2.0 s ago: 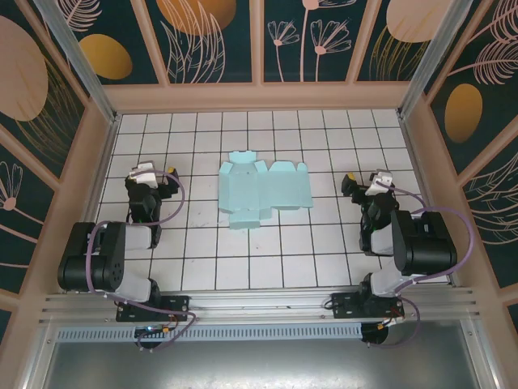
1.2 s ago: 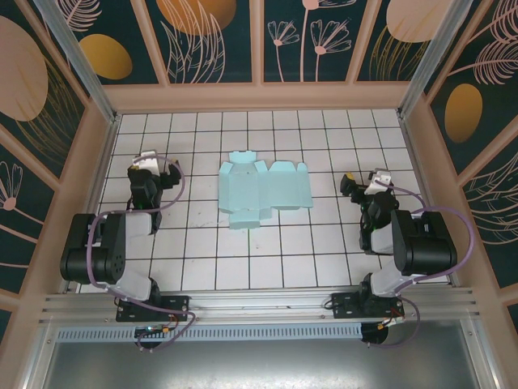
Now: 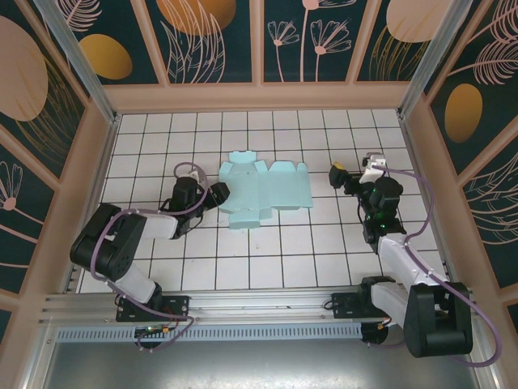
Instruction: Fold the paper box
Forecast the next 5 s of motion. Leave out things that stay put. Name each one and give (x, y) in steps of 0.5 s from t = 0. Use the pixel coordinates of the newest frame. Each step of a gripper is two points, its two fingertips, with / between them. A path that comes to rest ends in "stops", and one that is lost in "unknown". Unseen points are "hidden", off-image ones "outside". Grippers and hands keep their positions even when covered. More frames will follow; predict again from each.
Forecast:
light blue paper box: (261, 188) (261, 188) (268, 178) (267, 183) (265, 192) (263, 200) (264, 198) (258, 195) (258, 165) (282, 172) (290, 182)
robot's left gripper: (212, 194)/(226, 188) (221, 195)/(224, 194) (233, 165)/(233, 165) (242, 158)/(242, 158) (244, 161)/(244, 161) (244, 168)/(244, 168) (244, 165)/(244, 165) (241, 161)/(244, 167) (221, 140)/(241, 159) (227, 151)/(250, 157) (255, 169)/(277, 173)
robot's right gripper: (336, 163)/(364, 163) (335, 164)/(362, 163) (328, 159)/(354, 154) (292, 158)/(307, 131) (259, 148)/(260, 129) (254, 160)/(252, 142) (259, 169)/(258, 155) (263, 162)/(263, 161) (282, 145)/(282, 145) (312, 173)/(312, 173) (327, 172)/(343, 179)

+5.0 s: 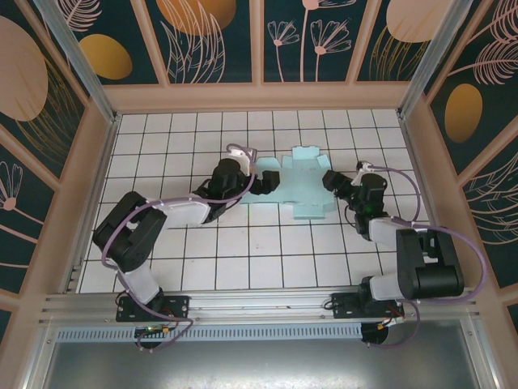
light blue paper box: (290, 182) (290, 182) (285, 188) (276, 197) (269, 203) stops
robot's left gripper: (256, 169)/(278, 173) (274, 178)/(290, 181) (270, 188)/(282, 190) (249, 206)/(263, 208) (261, 200)/(267, 200) (261, 199)/(267, 199) (261, 199)/(267, 199) (261, 199)/(267, 199) (261, 199)/(267, 199) (254, 196)/(275, 197) (279, 152)/(298, 152)
robot's right gripper: (327, 172)/(343, 179) (330, 168)/(347, 178) (348, 172)/(361, 186) (319, 172)/(337, 181) (304, 182)/(320, 189) (291, 185)/(300, 188) (293, 183)/(299, 185) (296, 189)/(300, 190) (302, 190)/(302, 190) (303, 192)/(303, 192) (310, 184)/(310, 184)

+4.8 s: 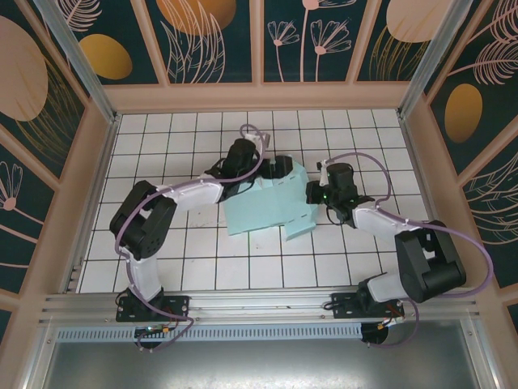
robot's left gripper: (269, 162)/(290, 162) (286, 160)/(305, 161) (294, 165)/(310, 166) (294, 171)/(308, 170) (294, 166)/(307, 163) (287, 162)/(303, 160) (287, 172)/(296, 171) (292, 173)/(301, 171) (277, 165)/(291, 163) (248, 178)/(266, 175) (254, 183)/(270, 180)
robot's right gripper: (309, 186)/(309, 186) (308, 185)/(308, 185) (306, 186)/(306, 186) (302, 186)/(302, 186) stops

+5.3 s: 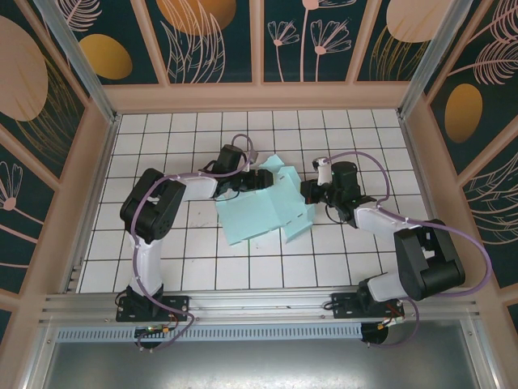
robot's left gripper: (261, 184)/(273, 181) (269, 184)/(280, 183) (270, 195)/(282, 195) (263, 187)/(281, 189) (249, 159)/(270, 164) (255, 193)/(271, 199) (253, 214)/(265, 218) (254, 213)/(266, 217) (248, 198)/(267, 202) (217, 163)/(239, 160) (212, 158)/(233, 153)
robot's right gripper: (301, 185)/(301, 185) (300, 184)/(300, 184) (299, 186)/(299, 186) (300, 184)/(300, 184) (299, 181)/(299, 181) (305, 186)/(305, 186) (299, 188)/(302, 188) (299, 195)/(302, 195) (303, 192)/(303, 192) (303, 183)/(303, 183) (290, 186)/(290, 186)

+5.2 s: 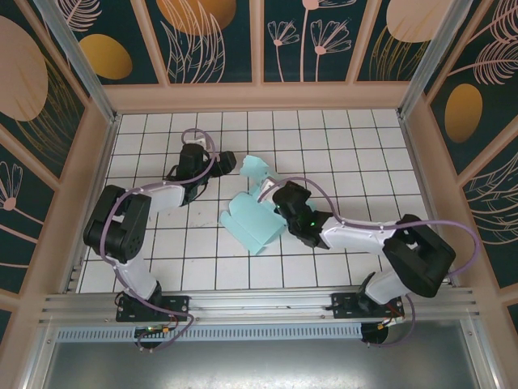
light blue paper box: (266, 209) (267, 212) (266, 214) (266, 215) (264, 216) (261, 216) (257, 220) stops
robot's left gripper: (211, 162)/(231, 157) (219, 162)/(238, 157) (236, 165)/(248, 162) (239, 180)/(249, 179) (241, 188)/(251, 190) (246, 187)/(255, 191) (251, 186)/(258, 189) (253, 188)/(255, 190) (253, 187)/(254, 187) stops
robot's right gripper: (288, 184)/(288, 184) (285, 187)/(285, 187) (283, 188)/(283, 188) (282, 188)/(282, 188) (280, 189)/(280, 188) (278, 189)/(278, 189) (272, 191)/(272, 190) (274, 191)/(274, 191) (256, 183)/(269, 169) (263, 158)/(276, 155) (252, 178)/(264, 177)

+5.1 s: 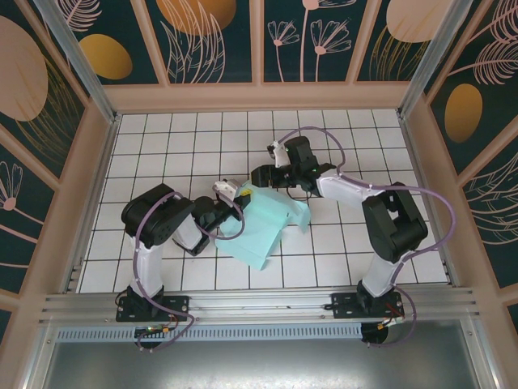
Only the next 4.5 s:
light blue paper box: (261, 222) (259, 226) (258, 228) (257, 228) (256, 227) (255, 224) (257, 221) (251, 216) (253, 216) (255, 213)
robot's left gripper: (250, 188)/(251, 189) (247, 193)/(249, 194) (242, 195)/(247, 199) (244, 196)/(245, 197) (245, 195)/(245, 195) (243, 194)/(243, 194) (249, 192)/(250, 192) (249, 184)/(250, 184) stops
robot's right gripper: (251, 179)/(263, 179) (246, 187)/(255, 187) (243, 191)/(251, 189) (244, 190)/(253, 188) (244, 190)/(253, 187) (247, 191)/(259, 189) (274, 178)/(283, 179) (260, 185)/(265, 185) (261, 181)/(267, 182) (267, 183)/(273, 184)

